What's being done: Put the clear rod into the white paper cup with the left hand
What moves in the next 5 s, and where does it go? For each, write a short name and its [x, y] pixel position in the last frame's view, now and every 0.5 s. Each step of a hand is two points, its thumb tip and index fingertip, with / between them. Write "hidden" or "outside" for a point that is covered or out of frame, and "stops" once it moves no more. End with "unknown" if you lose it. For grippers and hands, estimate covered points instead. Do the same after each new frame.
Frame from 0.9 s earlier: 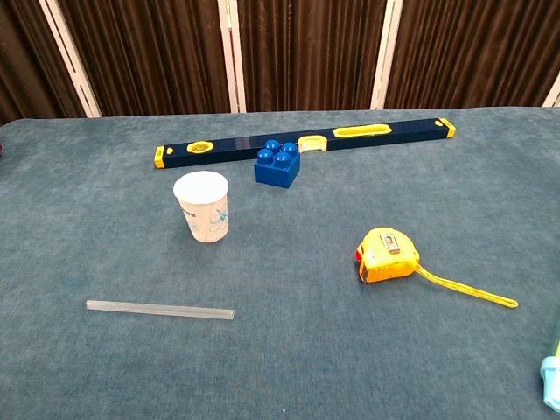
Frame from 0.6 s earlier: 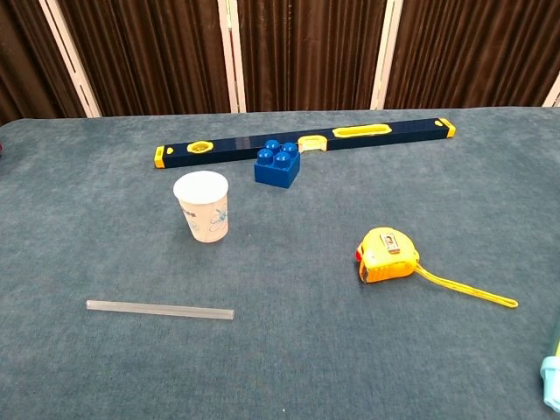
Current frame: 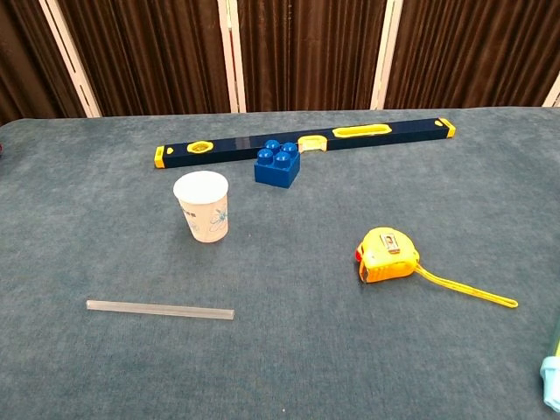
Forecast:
clear plastic rod: [160, 310] [160, 310] [160, 310] [160, 310] [160, 310] [160, 310] [160, 310] [161, 313] [160, 292] [165, 187] [197, 114]
left robot hand: outside outside [32, 280]/[56, 232] [85, 291]/[94, 258] [123, 307]/[135, 277] [134, 316]/[146, 292] [140, 320]/[150, 301] [145, 317]/[152, 305] [144, 293]/[148, 283] [147, 198]/[145, 186] [189, 134]/[186, 124]

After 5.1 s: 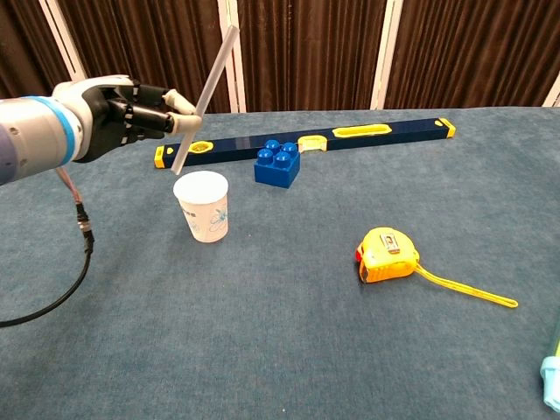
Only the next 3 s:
clear plastic rod: [205, 101] [213, 111] [219, 133] [220, 174] stops
left robot hand: [200, 123]/[196, 113] [211, 129]/[207, 120] [213, 149]/[213, 140] [203, 167]/[206, 150] [169, 143]/[174, 110] [53, 191]/[89, 114] outside

